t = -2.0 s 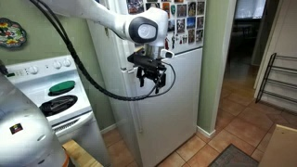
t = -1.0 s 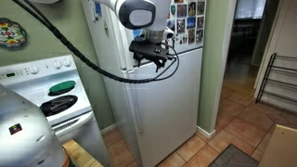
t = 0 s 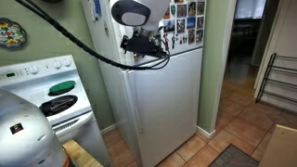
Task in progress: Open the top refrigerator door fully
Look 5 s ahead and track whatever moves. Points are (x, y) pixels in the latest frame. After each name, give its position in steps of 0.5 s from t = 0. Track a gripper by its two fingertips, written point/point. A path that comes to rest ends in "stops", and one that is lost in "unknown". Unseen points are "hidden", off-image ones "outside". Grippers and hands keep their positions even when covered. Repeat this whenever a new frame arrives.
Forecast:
gripper: (142, 57)/(126, 53) (128, 51)/(112, 47) (128, 49)/(112, 45) (135, 50)/(120, 47) (135, 48)/(120, 45) (130, 47)/(121, 46) (124, 47)/(122, 47) (123, 47)/(123, 47) (123, 47)/(123, 47) (135, 48)/(135, 48) (140, 48)/(139, 48)

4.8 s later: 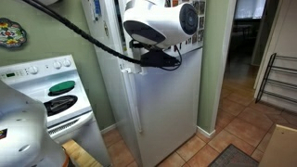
white freezer door with magnets: (167, 27) (168, 28) (169, 28) (170, 28) (172, 29) (173, 30) (175, 30) (180, 32) (184, 33) stops
gripper: (139, 48)/(139, 48) (140, 48)/(140, 48) (143, 48)/(141, 48) (153, 49)/(142, 49) (163, 49)/(147, 50) (164, 49)/(148, 50) (171, 47)/(155, 50) (187, 48)/(169, 52) (203, 47)/(183, 53) (206, 44)/(186, 51) (209, 45)/(188, 53)

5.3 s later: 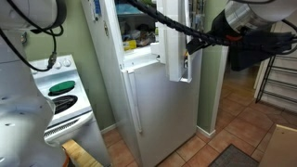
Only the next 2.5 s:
gripper: (211, 45)/(189, 53) (197, 38)/(175, 45) (203, 24)/(175, 30) outside outside outside

